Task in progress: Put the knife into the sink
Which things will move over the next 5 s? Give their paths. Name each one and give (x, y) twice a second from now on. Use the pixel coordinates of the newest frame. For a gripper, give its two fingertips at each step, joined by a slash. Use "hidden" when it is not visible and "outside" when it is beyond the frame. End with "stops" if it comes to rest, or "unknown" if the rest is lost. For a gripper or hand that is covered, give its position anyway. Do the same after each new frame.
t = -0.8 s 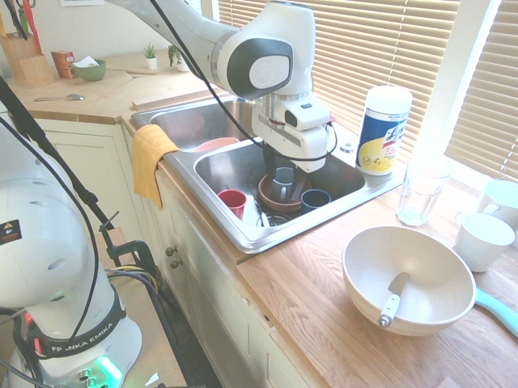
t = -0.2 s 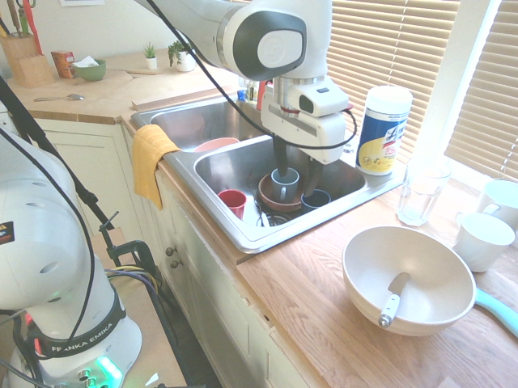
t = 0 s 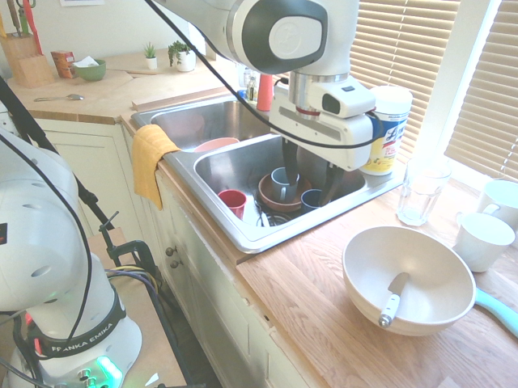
knife with white patterned handle: (393, 300) (393, 300) (393, 300) (393, 300) (393, 300) (393, 300) (397, 298) (401, 253) (374, 175) (325, 149) (291, 168)
gripper: (325, 202)/(295, 182) (379, 260)/(327, 237) (408, 308)/(346, 279) (422, 323)/(357, 293) (423, 333)/(362, 303) (416, 334)/(369, 310) (399, 326)/(386, 320) (403, 293)/(397, 291) (347, 172)/(344, 170) (290, 152)/(288, 150) (262, 178)/(261, 177)

